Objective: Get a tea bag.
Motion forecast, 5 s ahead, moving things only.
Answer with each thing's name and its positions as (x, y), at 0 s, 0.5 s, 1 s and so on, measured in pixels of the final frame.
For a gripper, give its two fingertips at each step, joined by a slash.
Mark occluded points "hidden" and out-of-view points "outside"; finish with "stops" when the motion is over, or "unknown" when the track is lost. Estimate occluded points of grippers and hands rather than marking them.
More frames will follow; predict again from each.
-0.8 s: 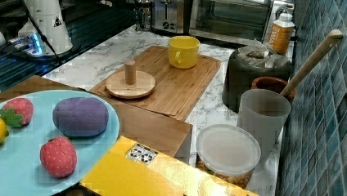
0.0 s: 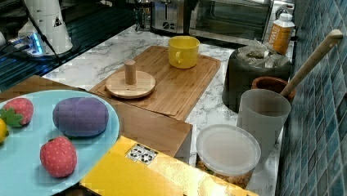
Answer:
black robot gripper: outside outside outside outside outside outside (254, 41)/(269, 38) (254, 35)/(264, 32) (254, 28)/(259, 27) outside outside

